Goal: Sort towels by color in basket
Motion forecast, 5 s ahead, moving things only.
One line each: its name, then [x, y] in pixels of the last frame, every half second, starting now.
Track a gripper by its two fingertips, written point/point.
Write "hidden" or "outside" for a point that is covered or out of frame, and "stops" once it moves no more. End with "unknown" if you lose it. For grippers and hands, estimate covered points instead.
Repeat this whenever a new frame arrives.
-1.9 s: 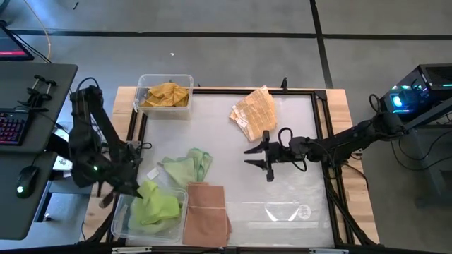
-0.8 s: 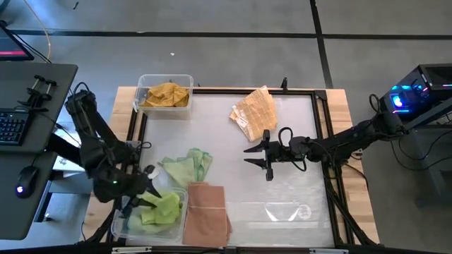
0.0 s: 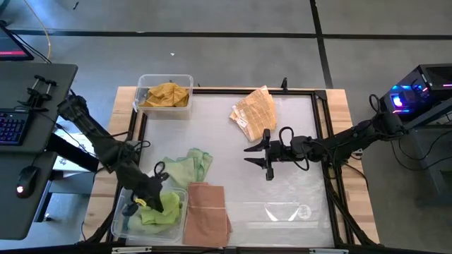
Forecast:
light orange towel: [254, 114] [254, 114] [254, 114] [254, 114] [254, 114] [254, 114] [254, 114] [254, 114] [252, 117] [240, 133] [224, 144]
robot's left gripper: [163, 211]/[163, 211] [177, 203]/[177, 203] [174, 208]/[174, 208] [200, 167]/[200, 167] [209, 118]/[209, 118] [204, 101]/[204, 101] [190, 73]/[190, 73] [198, 91]/[198, 91] [207, 120]/[207, 120] [209, 140]/[209, 140] [211, 144]/[211, 144]
robot's right gripper: [244, 158]/[244, 151] [244, 159]/[244, 151] [244, 160]/[244, 152] [243, 145]/[244, 138] [255, 107]/[263, 100] [245, 103]/[251, 96] [244, 89]/[250, 83] [235, 105]/[239, 98] [259, 112]/[266, 107] [256, 129]/[259, 127] [231, 145]/[231, 144]

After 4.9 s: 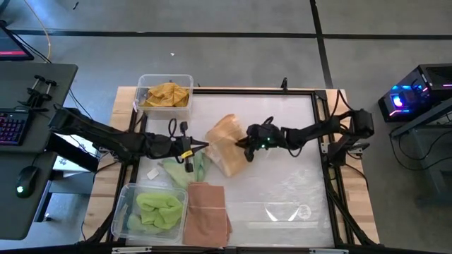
light orange towel: [227, 145] [213, 141] [215, 144] [217, 146] [212, 139] [195, 117] [178, 96] [171, 89] [170, 91] stops
robot's left gripper: [209, 144]/[209, 144] [221, 151]/[221, 153] [217, 133]/[217, 144] [215, 135]/[214, 147] [213, 144]/[213, 146] [183, 98]/[184, 99] [163, 81]/[164, 81] [163, 85]/[164, 87] [170, 91]/[172, 96] [168, 83]/[172, 91] [164, 89]/[168, 92]
robot's right gripper: [236, 144]/[236, 143] [221, 140]/[221, 140] [222, 143]/[222, 143] [219, 142]/[219, 142] [219, 140]/[219, 138] [241, 134]/[242, 130] [242, 145]/[243, 141] stops

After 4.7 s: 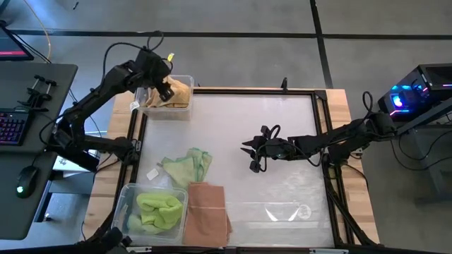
pale green towel: [187, 168] [187, 168] [187, 168] [187, 168] [187, 168] [187, 168] [187, 168] [185, 164] [183, 151] [180, 137] [182, 147]
robot's left gripper: [164, 77]/[169, 84] [171, 100]/[172, 101] [171, 92]/[173, 95] [185, 110]/[186, 115] [178, 153]/[179, 157] [182, 155]/[183, 162] [180, 165]/[180, 169] [179, 159]/[179, 159] [177, 135]/[177, 135] [172, 114]/[172, 114] [172, 125]/[172, 125]
robot's right gripper: [241, 148]/[242, 144] [241, 148]/[242, 144] [241, 148]/[242, 144] [241, 148]/[242, 144] [243, 149]/[244, 145] [247, 149]/[248, 146] [247, 149]/[248, 146] [247, 149]/[248, 145] [247, 135]/[248, 132] stops

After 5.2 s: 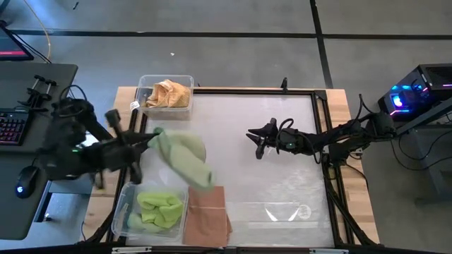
pale green towel: [183, 157] [149, 178] [120, 202] [129, 211] [148, 200] [159, 184] [158, 202] [156, 208] [155, 211] stops
robot's left gripper: [161, 135]/[161, 135] [123, 166]/[123, 166] [98, 190]/[98, 190] [110, 205]/[110, 205] [146, 170]/[146, 170] [164, 171]/[164, 171] [145, 212]/[145, 212] [143, 201]/[143, 201] [143, 203]/[143, 203] [149, 200]/[149, 200] [146, 190]/[148, 197]

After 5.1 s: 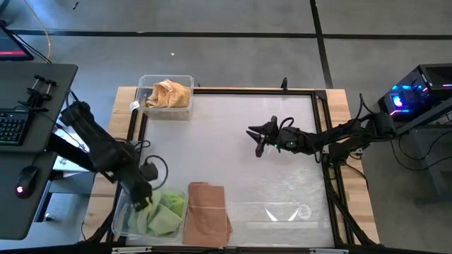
robot's left gripper: [142, 192]/[145, 200] [158, 202]/[159, 207] [164, 209]/[164, 210] [168, 201]/[168, 201] [145, 194]/[145, 194] [148, 211]/[148, 211] [155, 203]/[155, 203] [168, 207]/[168, 207] [170, 199]/[170, 199] [177, 192]/[177, 192] [187, 180]/[187, 180]
robot's right gripper: [246, 131]/[248, 128] [247, 127]/[249, 124] [247, 126]/[249, 123] [247, 126]/[249, 123] [247, 123]/[249, 120] [247, 123]/[249, 120] [247, 123]/[249, 119] [247, 123]/[249, 119] [244, 131]/[245, 127] [243, 158]/[243, 152] [228, 186]/[226, 176]

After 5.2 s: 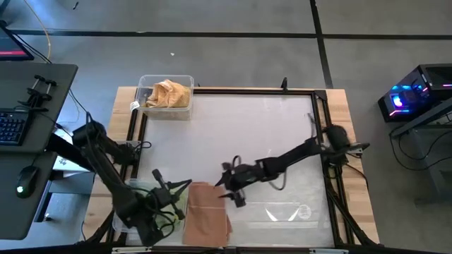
pinkish brown towel: [207, 215] [214, 204] [225, 188] [228, 188] [229, 188] [229, 182] [214, 146] [181, 79] [176, 85] [172, 90] [172, 90]
robot's left gripper: [192, 180]/[192, 180] [197, 178]/[197, 178] [214, 180]/[214, 180] [246, 174]/[247, 181] [240, 173]/[241, 184] [239, 179]/[239, 182] [215, 128]/[215, 128] [176, 58]/[176, 58] [175, 68]/[176, 69] [163, 77]/[168, 83] [168, 77]/[172, 82]
robot's right gripper: [219, 197]/[216, 187] [221, 192]/[220, 191] [243, 175]/[243, 175] [243, 176]/[243, 176] [245, 176]/[245, 175] [248, 180]/[248, 180] [255, 168]/[255, 167] [255, 168]/[255, 167] [256, 168]/[256, 167] [256, 167]/[256, 166] [256, 164]/[256, 163]

